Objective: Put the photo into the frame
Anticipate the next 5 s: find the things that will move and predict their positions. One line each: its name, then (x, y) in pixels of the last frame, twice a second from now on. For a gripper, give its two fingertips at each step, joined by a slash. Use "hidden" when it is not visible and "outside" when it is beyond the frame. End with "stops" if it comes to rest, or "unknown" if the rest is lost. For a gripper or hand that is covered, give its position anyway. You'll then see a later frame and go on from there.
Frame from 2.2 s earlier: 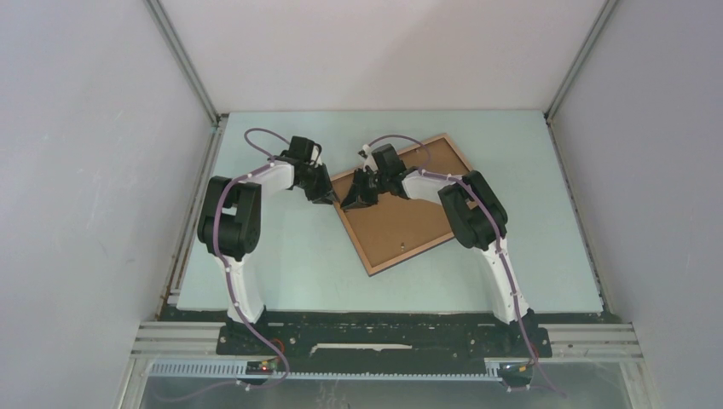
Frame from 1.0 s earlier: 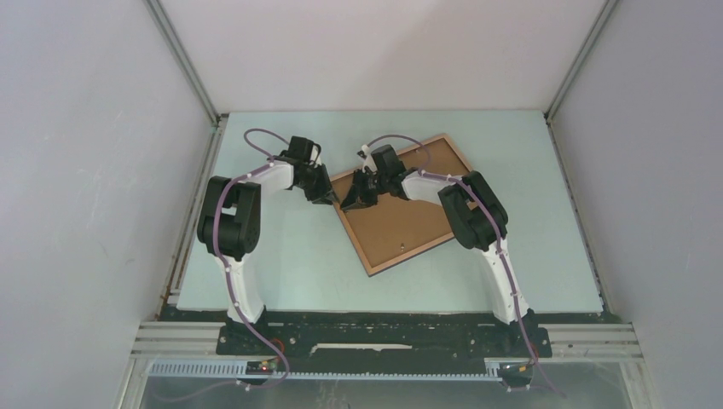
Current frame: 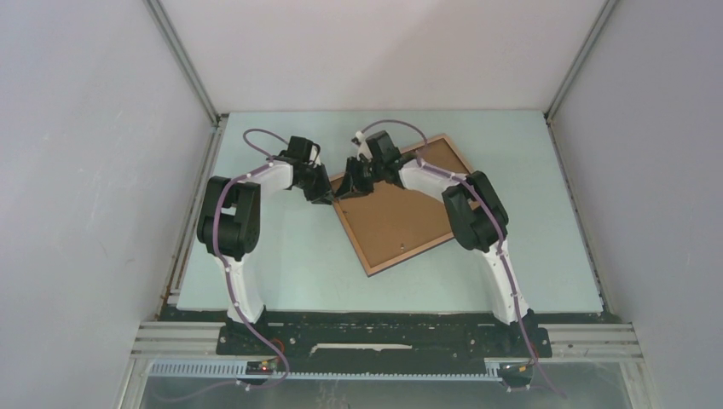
wooden picture frame: (410, 200) (410, 200) (410, 200) (410, 200) (410, 200) (412, 199) (413, 199) (412, 199) (405, 200) (389, 200) (386, 199)
robot's left gripper: (333, 202)/(337, 200) (324, 184)/(338, 178) (318, 198)/(335, 189) (336, 236)/(354, 225) (354, 244)/(365, 236) (359, 244)/(367, 238) (355, 252)/(363, 245) (359, 251)/(367, 245) (352, 244)/(353, 244) (316, 217)/(317, 217) (286, 183)/(307, 172)
robot's right gripper: (336, 196)/(340, 197) (376, 190)/(393, 188) (407, 206)/(434, 202) (411, 206)/(437, 207) (412, 203)/(435, 205) stops

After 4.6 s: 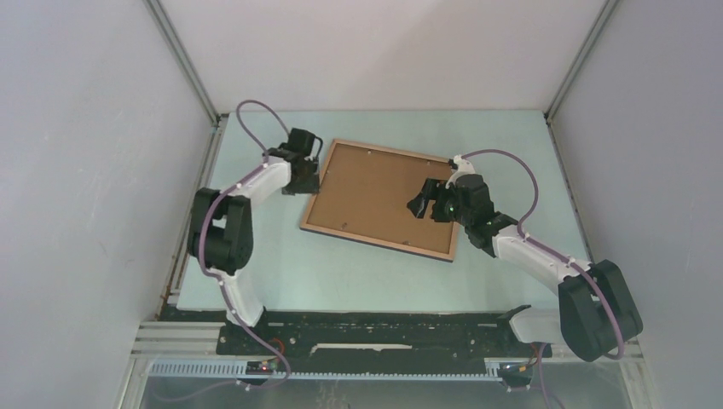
robot's left gripper: (296, 194)/(313, 193) (302, 218)/(314, 201) (327, 240)/(331, 222) (333, 234)/(334, 227) (333, 215)/(338, 211) (321, 206)/(327, 205) (327, 196)/(333, 195) (327, 194)/(332, 192) (323, 190)/(328, 186) stops
robot's right gripper: (409, 204)/(431, 206) (408, 206)/(430, 208) (408, 206)/(430, 208) (407, 207)/(429, 209) (407, 207)/(429, 209) (392, 206)/(413, 206) (354, 192)/(370, 194) (347, 185)/(356, 188) (340, 182)/(347, 184) (337, 188)/(343, 190) (337, 190)/(343, 192)

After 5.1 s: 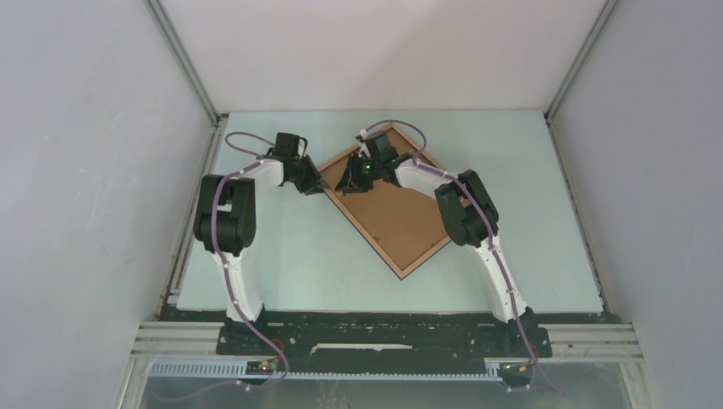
robot's left gripper: (324, 190)/(328, 188) (325, 190)/(328, 188) (325, 190)/(328, 187) (325, 190)/(328, 188) (325, 190)/(328, 188) (325, 190)/(328, 187) (321, 191)/(328, 186) (314, 189)/(325, 179) (352, 223)/(360, 211) (356, 227)/(360, 219) (361, 218)/(362, 217)
robot's right gripper: (337, 191)/(343, 192) (336, 200)/(341, 202) (337, 192)/(343, 194) (338, 194)/(344, 196) (336, 195)/(342, 197) (332, 195)/(338, 198) (342, 197)/(349, 200) (371, 202)/(384, 203) (372, 213)/(384, 214) stops

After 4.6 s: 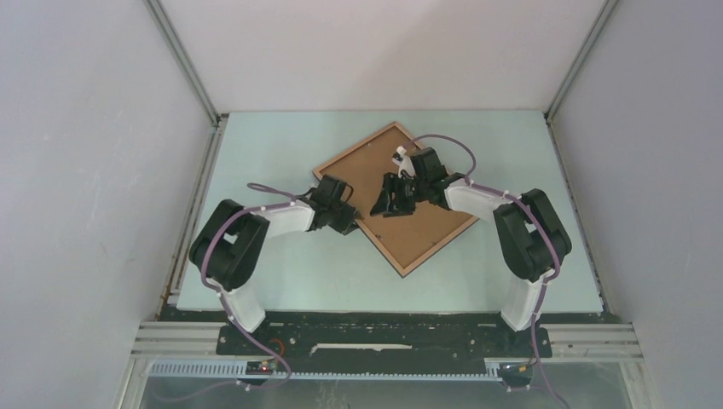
robot's left gripper: (357, 225)/(361, 219) (360, 214)/(360, 213) (345, 208)/(346, 208) (347, 206)/(347, 206) (347, 202)/(347, 202) (347, 202)/(348, 202) (347, 202)/(347, 202) (347, 202)/(347, 202) (347, 202)/(347, 202) (340, 202)/(350, 198) (335, 201)/(350, 193)
robot's right gripper: (372, 213)/(383, 214) (372, 215)/(383, 217) (373, 210)/(383, 213) (363, 207)/(374, 210) (359, 214)/(365, 216) (349, 218)/(354, 220) (346, 220)/(352, 222) (346, 220)/(352, 222) (352, 222)/(360, 224) (397, 193)/(416, 195) (452, 198)/(474, 205)

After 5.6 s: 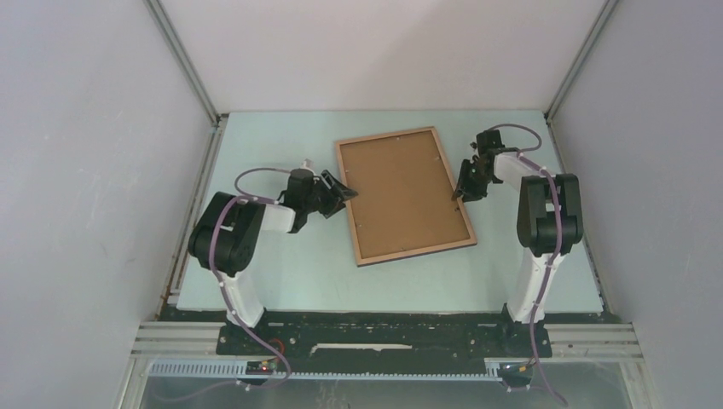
wooden picture frame: (401, 195) (407, 200) (391, 208) stops
robot's left gripper: (347, 203)/(357, 193) (360, 172)/(369, 162) (370, 161)/(379, 151) (371, 162)/(381, 153) (335, 133)/(355, 127) (373, 242)/(390, 257) (372, 260)/(386, 275) (378, 263)/(388, 274) (376, 264)/(384, 273) (377, 268)/(382, 274) (386, 246)/(386, 246)
robot's right gripper: (453, 199)/(460, 201) (443, 236)/(447, 238) (389, 260)/(399, 263) (361, 257)/(376, 260) (410, 227)/(431, 230) (463, 225)/(482, 236) (458, 231)/(476, 241) (457, 231)/(475, 242) (456, 233)/(473, 243) (457, 232)/(475, 243) (469, 217)/(486, 229)

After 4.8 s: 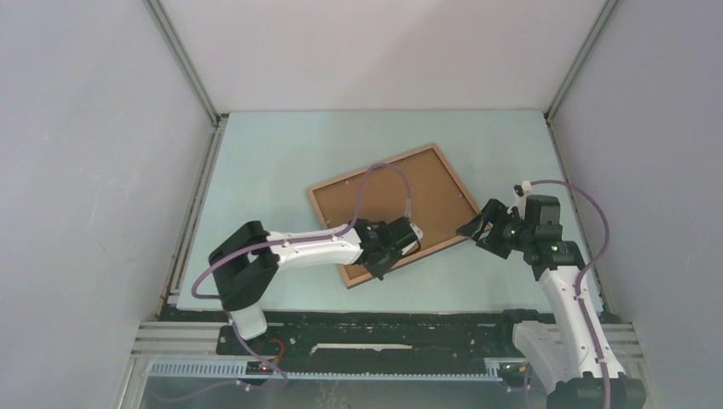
wooden picture frame: (394, 211) (394, 211) (394, 211) (394, 211) (393, 210) (388, 211) (382, 210) (380, 209) (374, 196) (359, 168) (344, 139)
robot's left gripper: (376, 269)/(377, 269) (376, 235)/(390, 250) (370, 237)/(386, 252) (368, 241)/(386, 257) (371, 238)/(390, 255) (366, 239)/(387, 257) (368, 243)/(385, 267) (366, 232)/(377, 249) (372, 241)/(374, 244) (369, 231)/(371, 234) (352, 167)/(356, 170)
robot's right gripper: (459, 231)/(476, 242) (471, 208)/(489, 220) (460, 228)/(477, 245) (439, 239)/(450, 250) (439, 245)/(442, 248) (439, 241)/(439, 241) (433, 236)/(433, 236) (431, 236)/(431, 236) (427, 230)/(427, 230) (454, 158)/(473, 183) (524, 156)/(553, 175)

